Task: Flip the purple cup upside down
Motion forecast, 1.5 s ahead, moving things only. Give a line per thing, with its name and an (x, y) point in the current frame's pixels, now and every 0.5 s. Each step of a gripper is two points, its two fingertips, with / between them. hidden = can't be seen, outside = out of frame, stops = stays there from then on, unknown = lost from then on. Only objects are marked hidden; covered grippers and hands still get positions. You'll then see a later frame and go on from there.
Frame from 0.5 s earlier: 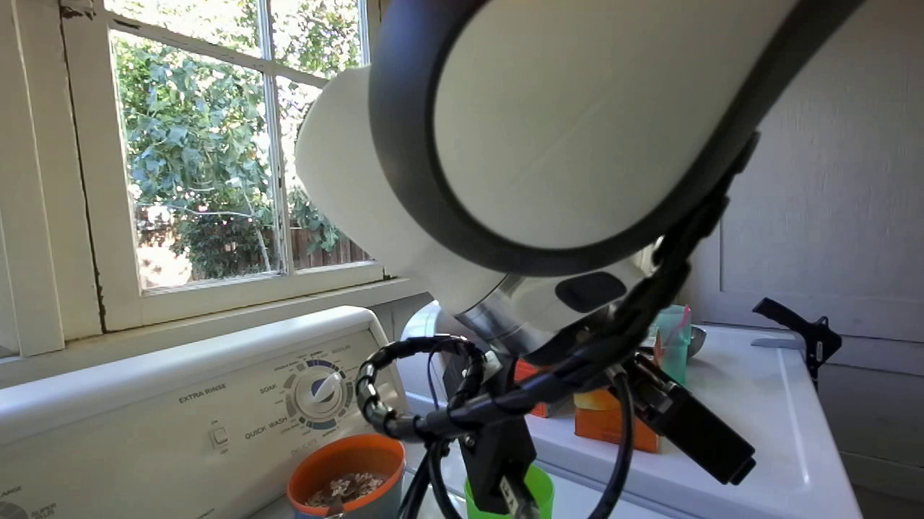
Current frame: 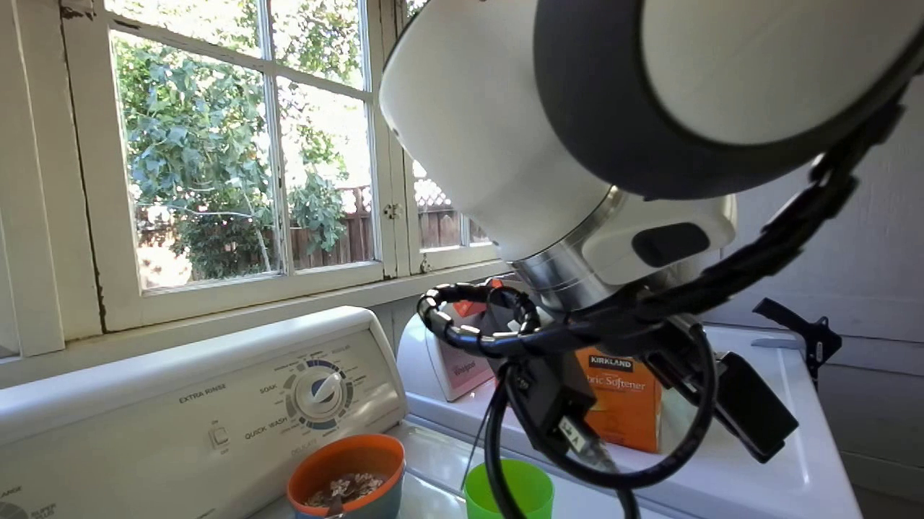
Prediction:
gripper: (762, 443)/(673, 380) (794, 418)/(692, 360) (810, 404)/(701, 350) (819, 379)/(702, 340)

